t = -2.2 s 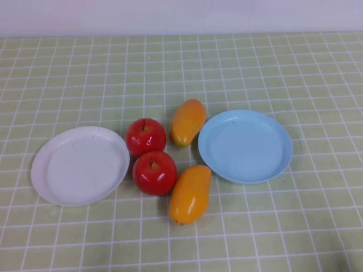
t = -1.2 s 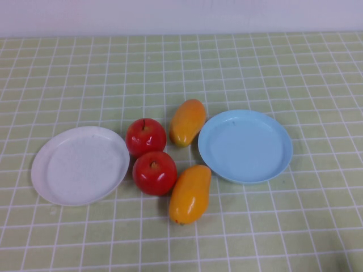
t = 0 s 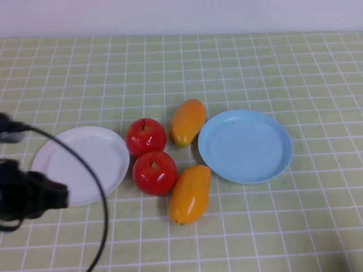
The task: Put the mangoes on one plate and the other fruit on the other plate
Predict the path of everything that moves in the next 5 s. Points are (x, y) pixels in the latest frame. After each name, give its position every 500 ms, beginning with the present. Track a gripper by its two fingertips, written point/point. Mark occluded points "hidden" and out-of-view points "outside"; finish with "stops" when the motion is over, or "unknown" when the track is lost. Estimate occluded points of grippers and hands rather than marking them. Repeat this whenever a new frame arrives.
red apple: (155, 173) (155, 173) (155, 173) (155, 173) (155, 173) (154, 174) (124, 161) (69, 147) (57, 158) (67, 161) (67, 162)
robot's left gripper: (60, 196)/(60, 196) (124, 200)/(124, 200) (133, 168)/(169, 185) (141, 161)/(176, 174) (137, 164)/(171, 177) (141, 165)/(170, 175) (121, 148)/(153, 160) (35, 129)/(71, 135) (38, 149)/(71, 155) (45, 146)/(81, 153) (112, 111)/(146, 125)

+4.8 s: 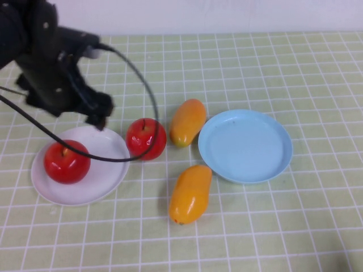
red apple: (67, 162) (67, 162) (67, 162) (67, 162) (67, 162) (66, 162) (63, 161) (59, 162) stops
red apple: (146, 139) (146, 139) (146, 139) (147, 138) (137, 140) (112, 147) (103, 140) (98, 134) (108, 151) (103, 167) (106, 161)
robot's left gripper: (65, 115)/(102, 127) (126, 118)/(158, 132) (131, 128)/(161, 141) (133, 134)/(160, 146) (120, 126)/(146, 140) (97, 141)/(124, 154) (84, 135)/(117, 151) (62, 126)/(85, 134) (33, 178)/(33, 178) (9, 188)/(10, 188) outside

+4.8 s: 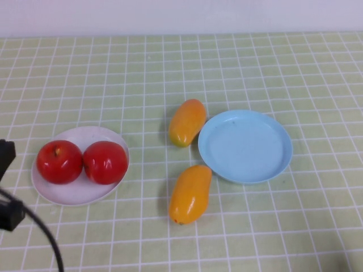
robot's left gripper: (7, 151)/(7, 151) outside outside outside stops
robot's right gripper: outside outside outside outside outside outside outside (362, 225)/(362, 225) (283, 212)/(283, 212) (191, 191)/(223, 187) (177, 195)/(219, 193)

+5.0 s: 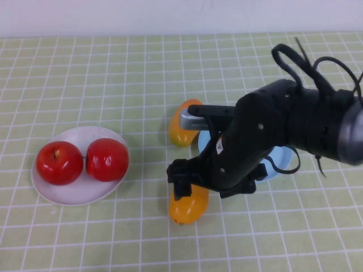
yellow-orange mango: (190, 194) (190, 196) (191, 187) (226, 154) (247, 138) (245, 140) (244, 142) stops
orange mango with green tip: (187, 122) (187, 122) (187, 122) (187, 122) (187, 122) (186, 122) (185, 122) (189, 113) (196, 102) (202, 91) (283, 130)
robot's right gripper: (177, 195)/(219, 193) (170, 200)/(208, 198) (171, 199)/(202, 196) (215, 142)/(246, 139) (228, 146)/(260, 144) (202, 103)/(239, 105) (169, 120)/(200, 123) (165, 120)/(194, 121) (164, 113)/(190, 113) (183, 88)/(212, 84) (264, 128)/(296, 128)

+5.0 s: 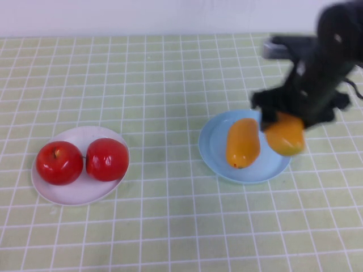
yellow-orange mango: (243, 143) (239, 143) (234, 142) (231, 141) stops
orange mango with green tip: (283, 130) (275, 143) (273, 145) (274, 147) stops
robot's right gripper: (264, 128)/(296, 128) (257, 139)/(286, 143) (249, 140)/(285, 144) (278, 131)/(286, 130) (327, 163)/(328, 163) (321, 200)/(321, 200) outside outside outside stops

